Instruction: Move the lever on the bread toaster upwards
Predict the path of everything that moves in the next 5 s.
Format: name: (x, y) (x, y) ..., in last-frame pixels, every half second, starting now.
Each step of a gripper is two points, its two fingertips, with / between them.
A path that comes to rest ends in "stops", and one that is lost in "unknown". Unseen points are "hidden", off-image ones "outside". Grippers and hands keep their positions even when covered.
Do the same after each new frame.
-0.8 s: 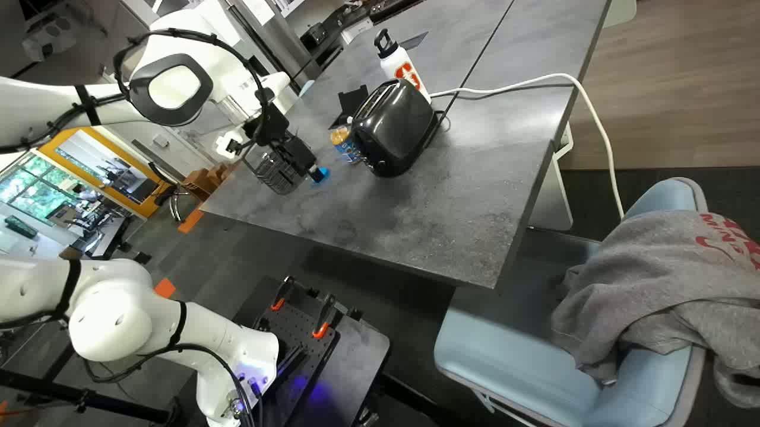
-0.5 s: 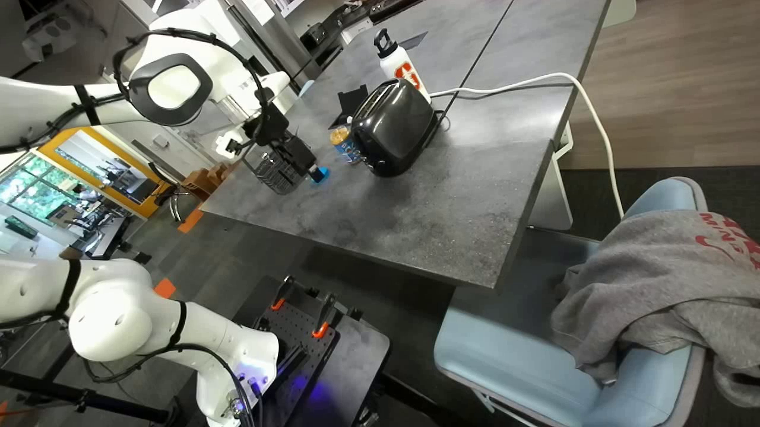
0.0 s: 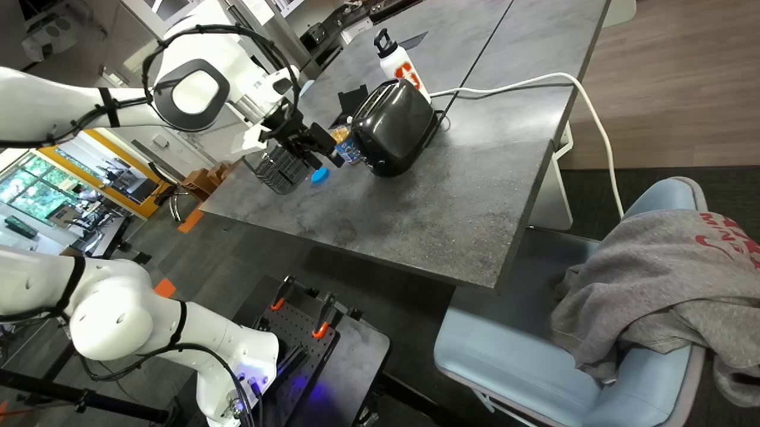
gripper: (342, 163)/(321, 167) (378, 162)/(352, 173) (381, 162)/(358, 174) (375, 170)/(367, 174) (377, 170)/(377, 170) stops

